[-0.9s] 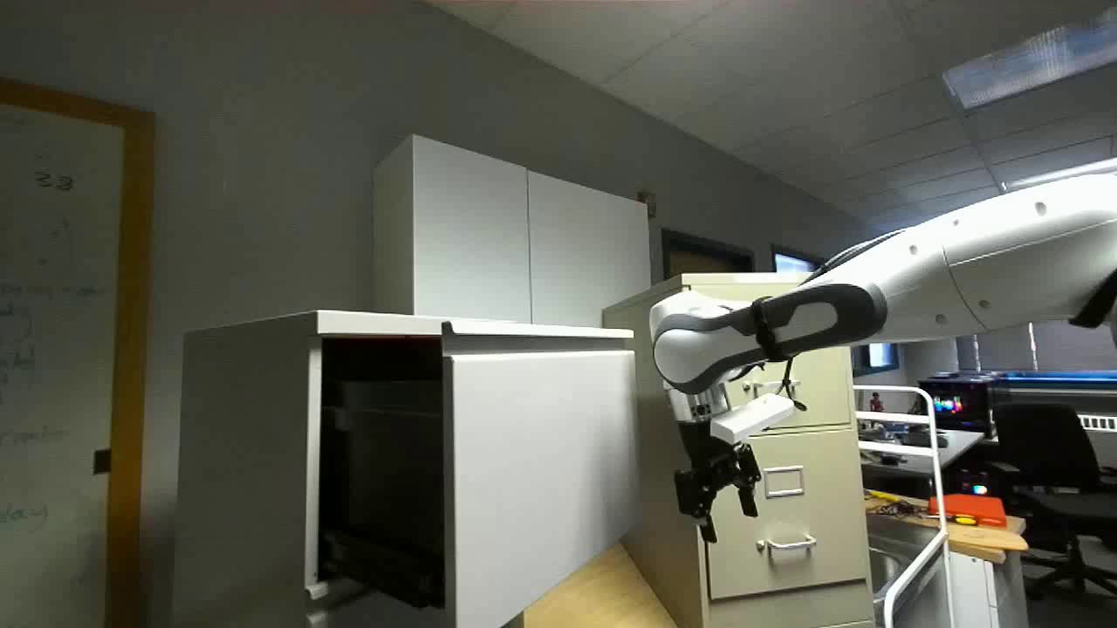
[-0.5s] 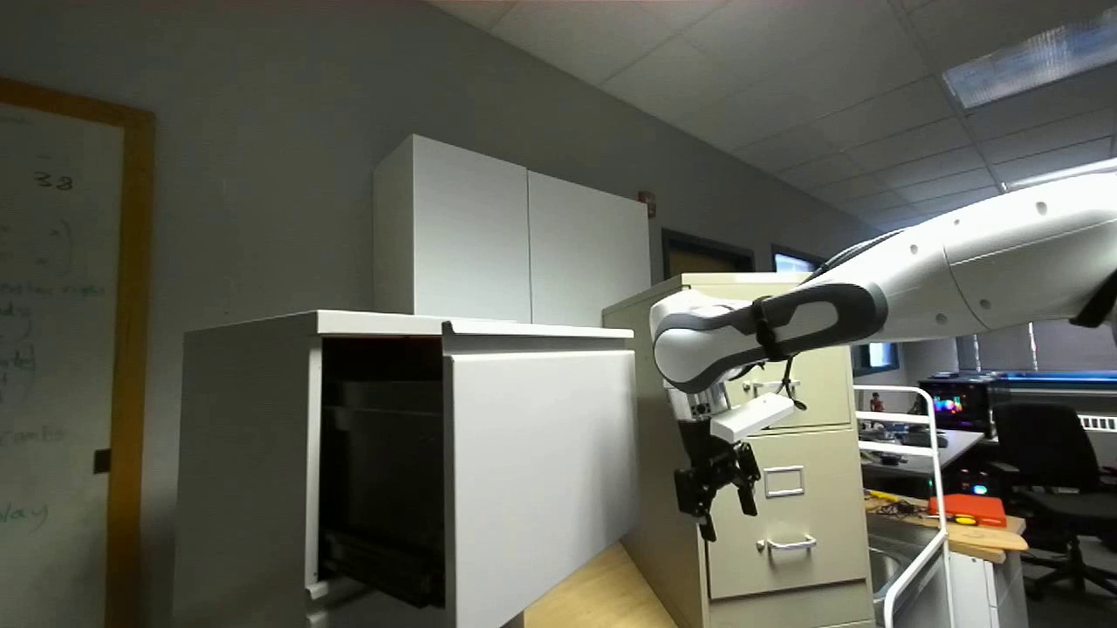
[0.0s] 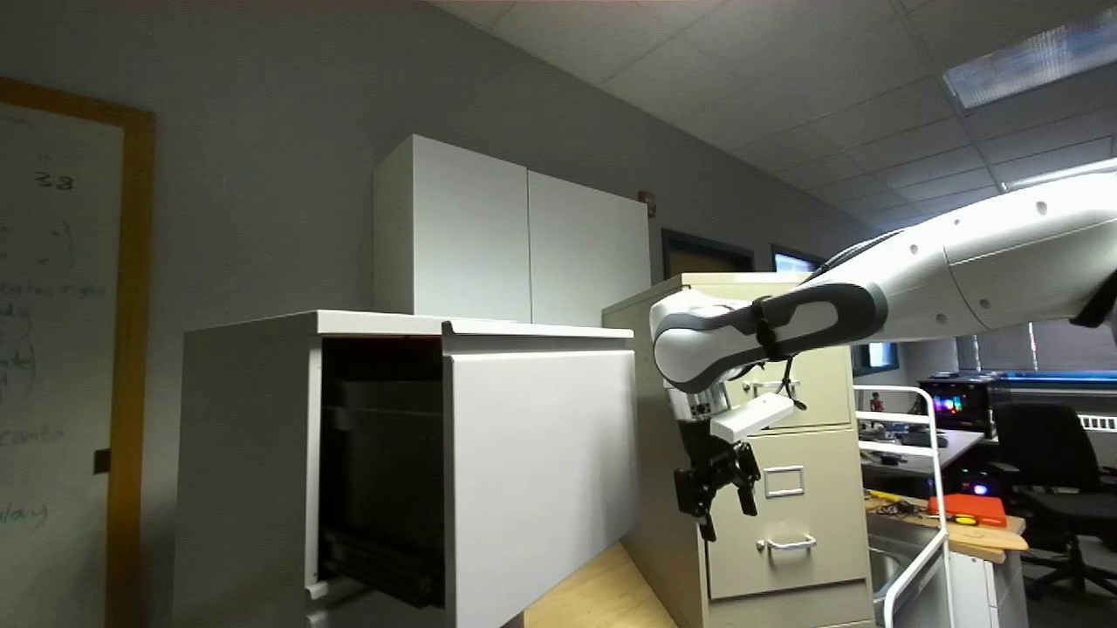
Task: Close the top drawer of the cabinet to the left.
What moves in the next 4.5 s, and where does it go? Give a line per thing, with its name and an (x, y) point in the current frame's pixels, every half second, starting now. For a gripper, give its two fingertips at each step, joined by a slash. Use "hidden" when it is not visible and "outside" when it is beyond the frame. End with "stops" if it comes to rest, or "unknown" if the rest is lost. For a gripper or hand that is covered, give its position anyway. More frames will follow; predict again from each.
light gray cabinet drawer: (490, 462) (490, 462) (490, 462) (490, 462) (490, 462) (471, 461) (452, 461) (435, 458) (421, 454) (414, 452)
gripper: (751, 514)/(713, 538) (746, 513)/(709, 537) (725, 471)/(687, 490) (683, 439)/(663, 448) (645, 394)/(643, 394) (616, 387)/(614, 388) (552, 407)/(550, 408) (512, 423)/(510, 424) (491, 418)/(489, 419) (476, 418)/(474, 419)

